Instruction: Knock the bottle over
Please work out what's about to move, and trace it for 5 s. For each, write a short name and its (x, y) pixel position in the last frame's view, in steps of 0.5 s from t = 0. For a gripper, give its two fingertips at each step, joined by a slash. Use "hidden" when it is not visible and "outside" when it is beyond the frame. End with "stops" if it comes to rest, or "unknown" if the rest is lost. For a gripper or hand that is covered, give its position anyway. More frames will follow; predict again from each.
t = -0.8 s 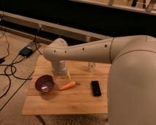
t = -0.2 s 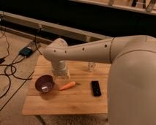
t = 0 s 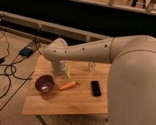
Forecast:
robot's right gripper: (54, 82)/(70, 81) (54, 82)/(70, 81) (54, 82)/(70, 81) (54, 82)/(70, 81) (60, 76)/(73, 75) (67, 70)/(80, 69) (75, 64)/(87, 64) (80, 62)/(92, 62) (83, 59)/(96, 59) (86, 57)/(99, 56) (86, 57)/(99, 56)

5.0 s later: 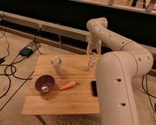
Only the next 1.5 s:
small white patterned bottle: (92, 63) (92, 63) (89, 63) (79, 71)
robot's right gripper: (86, 57)/(99, 56) (83, 58)/(95, 57) (77, 59)/(89, 57) (74, 61)/(86, 60)

